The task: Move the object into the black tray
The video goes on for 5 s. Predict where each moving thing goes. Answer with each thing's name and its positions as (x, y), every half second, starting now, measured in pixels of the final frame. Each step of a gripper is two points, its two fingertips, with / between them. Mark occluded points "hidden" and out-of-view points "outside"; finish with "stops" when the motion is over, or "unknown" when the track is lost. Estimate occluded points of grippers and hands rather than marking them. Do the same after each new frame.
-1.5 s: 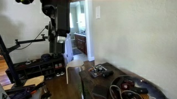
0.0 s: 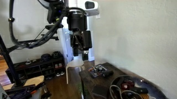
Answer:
gripper: (86, 60)/(77, 56) (93, 60)/(84, 55) (93, 59)/(85, 55) (96, 62)/(88, 57) (101, 65)/(92, 60) (106, 64)/(99, 59) (108, 63)/(101, 59) (108, 63)/(101, 59) (109, 66)/(103, 61) (112, 67)/(105, 63) (114, 70)/(108, 65)

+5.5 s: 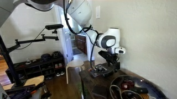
gripper: (116, 72)/(109, 67) (117, 74)/(110, 69) (117, 76)/(111, 70) (118, 76)/(111, 71) (121, 77)/(113, 72) (121, 77)/(114, 72) (118, 74)/(111, 69) (115, 76)/(109, 71) (114, 77)/(109, 73) (111, 77)/(109, 74) (111, 76)/(109, 74)

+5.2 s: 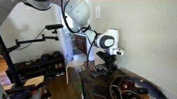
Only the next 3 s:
black cylindrical flashlight: (109, 72) (110, 68) (114, 69) (119, 72) (122, 76) (124, 80) (127, 84)
gripper: (111, 74)/(109, 72) (112, 69)/(109, 67) (117, 69)/(114, 67) (123, 73)/(120, 70) (127, 78)/(123, 75) (129, 82)/(126, 79) (133, 83)/(127, 78)

